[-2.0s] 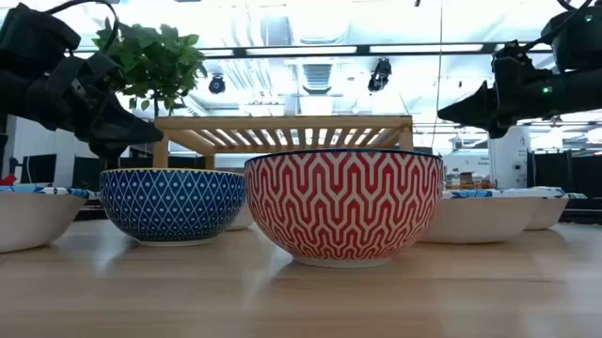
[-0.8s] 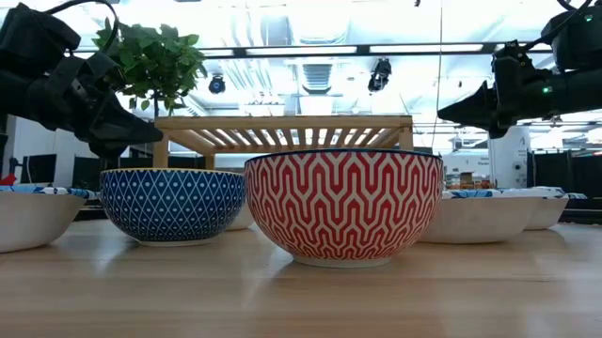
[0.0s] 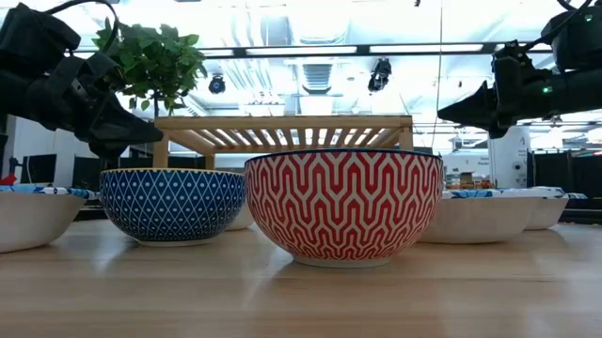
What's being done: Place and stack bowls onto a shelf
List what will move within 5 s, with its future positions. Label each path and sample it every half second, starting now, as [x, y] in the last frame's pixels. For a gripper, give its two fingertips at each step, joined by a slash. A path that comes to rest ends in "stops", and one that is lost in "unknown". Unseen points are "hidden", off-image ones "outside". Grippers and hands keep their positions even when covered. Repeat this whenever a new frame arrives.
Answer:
robot's left gripper: [159, 138]/[159, 138] [168, 101]/[168, 101] [167, 39]/[167, 39] [172, 19]/[172, 19] [195, 48]/[195, 48] [201, 105]/[201, 104] [270, 143]/[270, 143] [249, 189]/[249, 189] [247, 187]/[254, 189] [248, 186]/[262, 190] [250, 198]/[262, 202]
robot's right gripper: [437, 124]/[437, 124] [437, 124]/[437, 124] [437, 123]/[437, 123] [438, 85]/[438, 85] [441, 84]/[441, 84] [441, 87]/[441, 87] [438, 83]/[438, 83] [439, 87]/[439, 87] stops

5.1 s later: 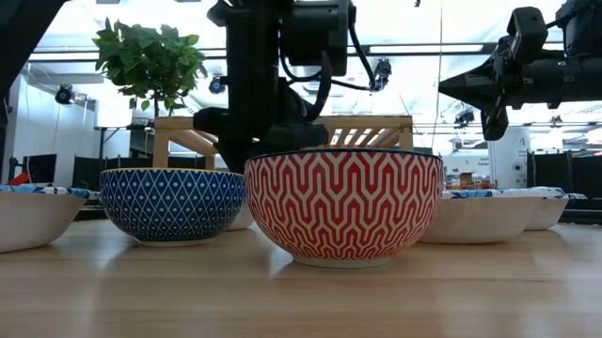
white paper bowl with blue rim: [211, 208] [213, 208] [211, 203] [216, 160] [266, 68] [284, 36] [269, 63] [254, 91] [243, 108] [236, 111] [236, 111]
robot's left gripper: [250, 198]/[262, 203] [250, 211]/[256, 214] [240, 203]/[240, 203] [246, 147]/[247, 147] [269, 30]/[269, 30] [281, 8]/[281, 8] [281, 48]/[281, 48] [266, 85]/[266, 85] [251, 108]/[251, 108] [249, 109]/[250, 110] [244, 84]/[247, 86]

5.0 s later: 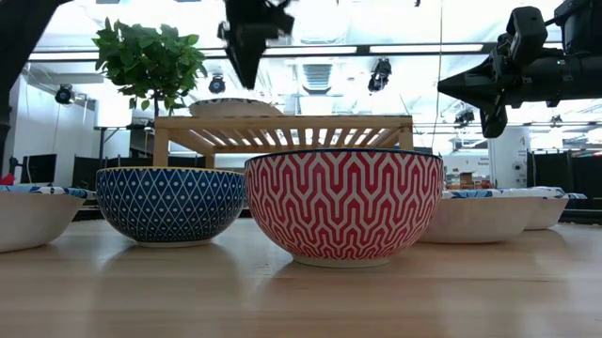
robot's left gripper: [244, 84]/[247, 86] [235, 30]/[237, 26] outside [174, 2]/outside [162, 18]/[154, 8] [161, 16]/[152, 9] [161, 23]/[152, 16] [161, 29]/[152, 23] [160, 40]/[151, 36] stops
robot's right gripper: [437, 87]/[437, 87] [438, 82]/[438, 82] [410, 30]/[410, 30] [372, 65]/[372, 65] [373, 65]/[373, 65] [357, 95]/[357, 95] [322, 126]/[322, 126] [323, 161]/[323, 161] [327, 178]/[329, 178] [321, 180]/[333, 179] [332, 194]/[342, 189]

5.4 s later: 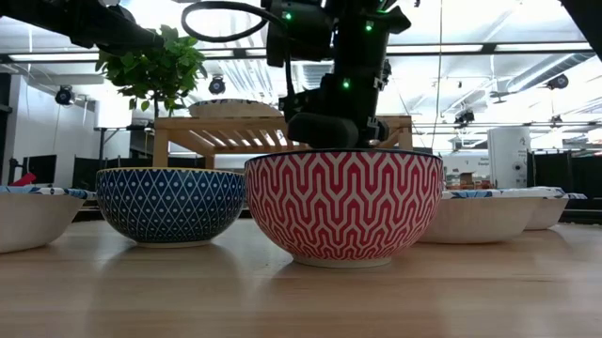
teal patterned ceramic bowl: hidden hidden [295, 114] [300, 59] [324, 75] [337, 95] [335, 107] [330, 110] stops
white paper bowl with blue rim: [469, 215] [486, 216] [492, 216] stops
robot's left gripper: [160, 41]/[151, 37] [160, 41]/[151, 37] [160, 41]/[151, 37] [160, 39]/[151, 35] [160, 39]/[151, 35] [160, 40]/[151, 35] [160, 40]/[151, 36] [160, 40]/[151, 36] [160, 40]/[151, 36] [157, 39]/[148, 32] [120, 92]/[112, 77]
robot's right gripper: [334, 202]/[340, 198] [331, 199]/[331, 199] [306, 137]/[307, 137] [280, 18]/[280, 18] [312, 63]/[312, 63] [327, 87]/[327, 87] [323, 103]/[323, 103] [323, 105]/[325, 105] [315, 97]/[320, 96] [312, 40]/[316, 43] outside/[339, 3]

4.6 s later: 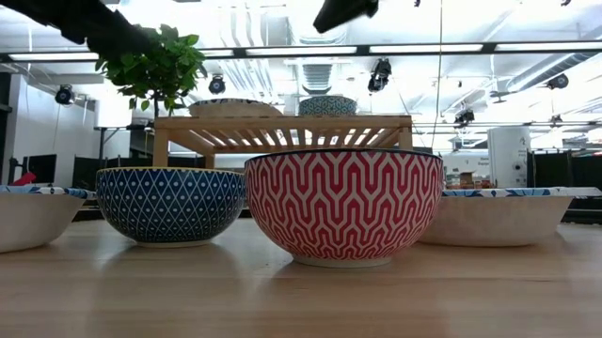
white paper bowl with blue rim: [13, 218] [13, 218] [13, 217] [13, 216] [19, 219] [68, 62] hidden hidden hidden [237, 86] [232, 93]
dark blue diamond-patterned bowl: [171, 206] [171, 206] [171, 206] [171, 206] [185, 206] stops
robot's left gripper: [153, 48]/[145, 41] [101, 108]/[93, 92] [38, 184]/[27, 178] [38, 207]/[25, 206] [28, 202]/[27, 202] [98, 78]/[97, 78] outside [192, 23]/[192, 23] [211, 58]/[211, 58] [212, 75]/[212, 75] [206, 72]/[208, 72]
robot's right gripper: [314, 26]/[317, 30] outside/[344, 1] [391, 5]/[388, 12] [407, 13]/[402, 19] [407, 13]/[403, 19] [407, 12]/[403, 19] [408, 14]/[403, 20] [408, 17]/[404, 22] [411, 24]/[406, 29] stops

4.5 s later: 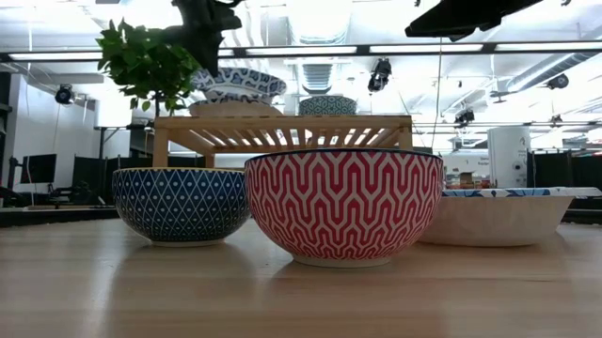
white paper bowl with blue rim: [237, 86] [232, 93] [228, 99] [228, 99] [228, 100] [231, 105] stops
robot's left gripper: [212, 75]/[212, 75] [206, 72]/[208, 72] [204, 72]/[210, 72] [216, 65]/[220, 61] [206, 65]/[209, 61] [197, 89]/[199, 87] [199, 91]/[201, 89] [217, 76]/[215, 73] [205, 41]/[199, 35] [191, 13]/[182, 9] [189, 28]/[180, 24]
robot's right gripper: [411, 26]/[407, 30] [411, 26]/[407, 30] [411, 26]/[407, 30] [411, 26]/[407, 30] [411, 26]/[407, 30] [411, 27]/[407, 32] [411, 28]/[407, 32] [413, 38]/[410, 45] [399, 54]/[399, 65] [384, 58]/[387, 69] [466, 115]/[474, 120]

